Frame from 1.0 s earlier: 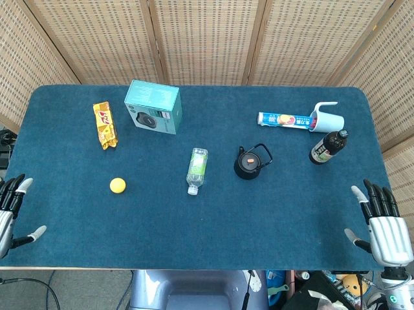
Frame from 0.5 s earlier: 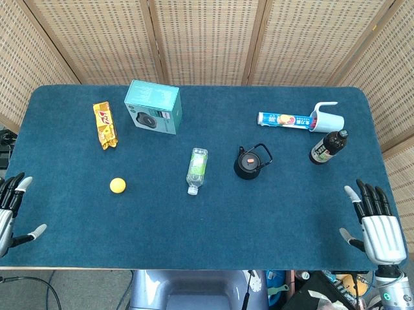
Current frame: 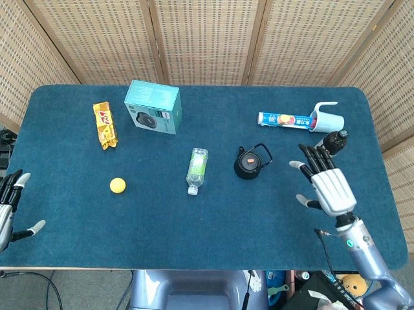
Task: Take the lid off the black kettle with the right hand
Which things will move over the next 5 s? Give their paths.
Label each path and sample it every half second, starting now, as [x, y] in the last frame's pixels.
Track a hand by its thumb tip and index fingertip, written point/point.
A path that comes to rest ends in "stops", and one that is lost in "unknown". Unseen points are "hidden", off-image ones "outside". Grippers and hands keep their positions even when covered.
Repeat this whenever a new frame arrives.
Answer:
round black kettle lid: [250, 161] [250, 161] [250, 161] [250, 161] [250, 161] [250, 161] [250, 161] [246, 161] [244, 189] [252, 206] [248, 201]
right robot hand: [297, 196]/[290, 163] [262, 165]/[258, 151] [249, 161]/[247, 150] [249, 163]/[249, 155] [249, 162]/[248, 156] [248, 164]/[247, 158] [249, 164]/[248, 158] [245, 163]/[244, 157] [243, 191]/[241, 186] [252, 208]/[249, 203] [267, 212]/[248, 181]

